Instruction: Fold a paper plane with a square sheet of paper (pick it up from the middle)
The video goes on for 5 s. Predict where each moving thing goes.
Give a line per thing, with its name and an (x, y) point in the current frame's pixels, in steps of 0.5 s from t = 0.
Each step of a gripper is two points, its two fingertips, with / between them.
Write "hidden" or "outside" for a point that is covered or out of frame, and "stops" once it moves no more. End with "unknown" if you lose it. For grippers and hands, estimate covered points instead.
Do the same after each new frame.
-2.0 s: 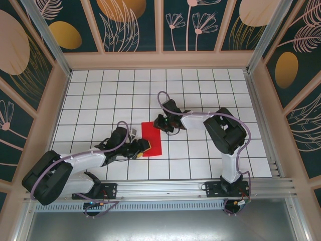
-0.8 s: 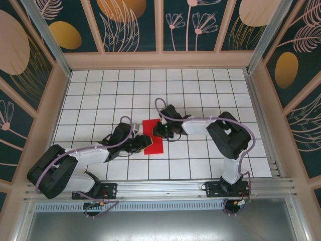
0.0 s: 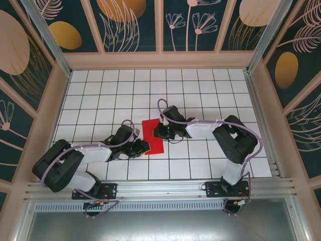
robot's left gripper: (148, 150)/(150, 149) (148, 149)/(151, 147) (152, 145)/(156, 143) (154, 142)/(158, 139) (155, 142)/(156, 141) (155, 142)/(156, 141) (156, 137)/(157, 137) (156, 138)/(158, 137) stops
robot's right gripper: (154, 135)/(155, 135) (154, 142)/(155, 143) (155, 142)/(155, 142) (160, 139)/(162, 139) (160, 137)/(164, 138) (158, 138)/(158, 139) (160, 136)/(161, 136) stops

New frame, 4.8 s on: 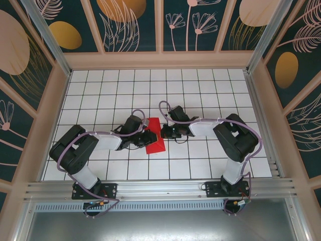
robot's right gripper: (162, 135)/(162, 135) (161, 135)/(162, 135) (161, 135)/(161, 135) (161, 135)/(162, 135) (160, 128)/(164, 128) (159, 142)/(160, 142) (161, 142)/(165, 141) (162, 145)/(165, 145) stops

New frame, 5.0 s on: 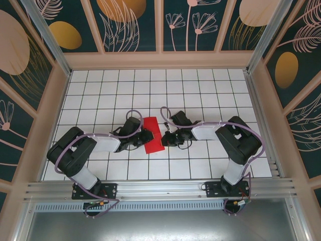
robot's right gripper: (162, 144)/(163, 145) (162, 144)/(163, 144) (162, 136)/(165, 136) (153, 141)/(153, 141) (157, 143)/(157, 143) (157, 145)/(157, 145) (161, 146)/(161, 146) (165, 145)/(165, 145) (156, 141)/(156, 141) (162, 145)/(162, 145) (165, 145)/(165, 145)

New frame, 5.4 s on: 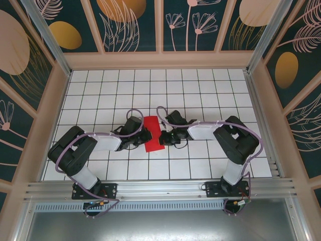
robot's left gripper: (150, 136)/(151, 136) (154, 133)/(155, 133) (155, 139)/(155, 139) (149, 135)/(150, 135) (142, 130)/(143, 129) (137, 124)/(145, 120) (138, 131)/(148, 124) (141, 133)/(151, 127) (146, 133)/(152, 129) (149, 132)/(153, 130) (153, 130)/(154, 130)
robot's right gripper: (160, 143)/(160, 143) (160, 143)/(160, 143) (160, 143)/(160, 143) (160, 143)/(160, 143) (160, 143)/(160, 143) (158, 130)/(163, 131) (159, 132)/(163, 133) (160, 130)/(160, 130) (162, 131)/(162, 131) (162, 131)/(163, 132) (167, 118)/(175, 120)

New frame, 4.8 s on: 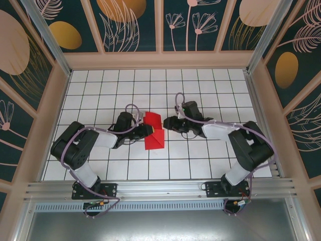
red folded paper: (154, 131) (148, 126) (141, 122) (133, 119) (129, 117) (135, 120) (142, 124) (142, 124) (146, 126) (157, 131) (160, 133)
robot's left gripper: (152, 131)/(154, 130) (149, 121)/(149, 121) (124, 102)/(125, 102) (123, 115)/(124, 115) (136, 122)/(140, 123) (146, 120)/(156, 122) (135, 107)/(151, 105) (109, 126)/(123, 118) (108, 128)/(121, 119) (120, 128)/(131, 121) (146, 125)/(151, 123)
robot's right gripper: (163, 125)/(168, 127) (175, 114)/(186, 118) (185, 113)/(198, 119) (188, 112)/(201, 119) (189, 114)/(202, 121) (189, 114)/(201, 121) (178, 117)/(187, 122) (136, 123)/(140, 124) (133, 127)/(137, 127) (150, 139)/(156, 138) (167, 132)/(175, 134)

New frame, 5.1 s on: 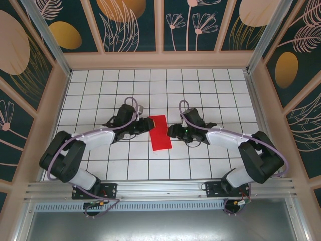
robot's left gripper: (150, 127)/(155, 125) (155, 132)/(157, 131) (153, 133)/(155, 133) (153, 133)/(155, 132) (153, 133)/(155, 132) (154, 124)/(156, 124) (153, 128)/(154, 127) (152, 124)/(155, 123) (151, 126)/(152, 126) stops
robot's right gripper: (168, 133)/(177, 136) (167, 135)/(175, 138) (166, 140)/(173, 143) (164, 143)/(169, 145) (169, 142)/(169, 142) (170, 144)/(170, 144) (164, 137)/(164, 137) (158, 136)/(158, 136) stops

